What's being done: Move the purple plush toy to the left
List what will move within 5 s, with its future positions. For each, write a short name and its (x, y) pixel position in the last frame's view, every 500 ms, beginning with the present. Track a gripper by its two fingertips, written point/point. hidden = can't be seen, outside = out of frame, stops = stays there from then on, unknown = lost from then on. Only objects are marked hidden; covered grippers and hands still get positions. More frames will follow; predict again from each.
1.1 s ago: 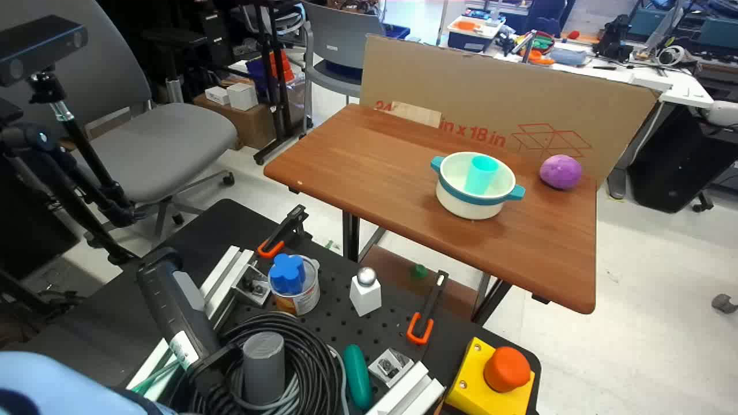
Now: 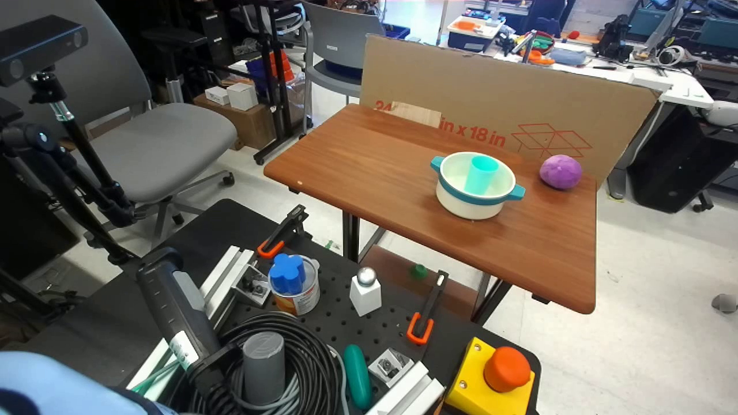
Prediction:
purple plush toy: (560, 172) (560, 172) (560, 172) (560, 172) (560, 172) (560, 172) (563, 173) (567, 176) (569, 173) (552, 128) (504, 140)
gripper: outside outside outside (721, 5)/outside (658, 94)/(591, 77) (626, 131)/(570, 113) (606, 155)/(556, 137) (595, 180)/(549, 163) (580, 186)/(556, 178) (568, 134)/(546, 129) (512, 141)/(492, 139)

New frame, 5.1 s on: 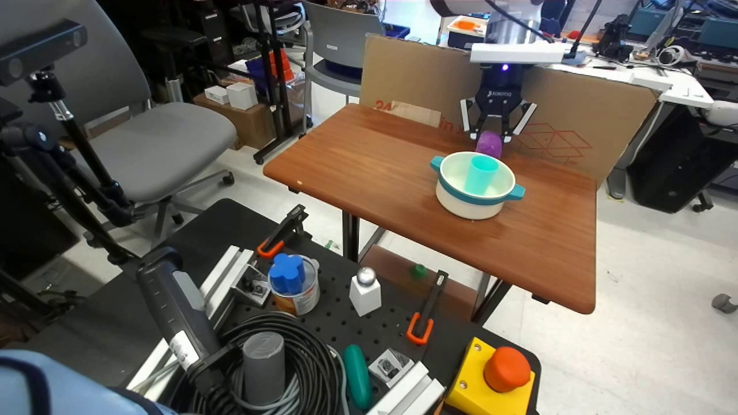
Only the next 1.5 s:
purple plush toy: (489, 148) (474, 156) (467, 156) (467, 156)
gripper: (498, 155)/(478, 153) (484, 166)/(464, 166) (481, 164)/(439, 166) (485, 146)/(437, 149)

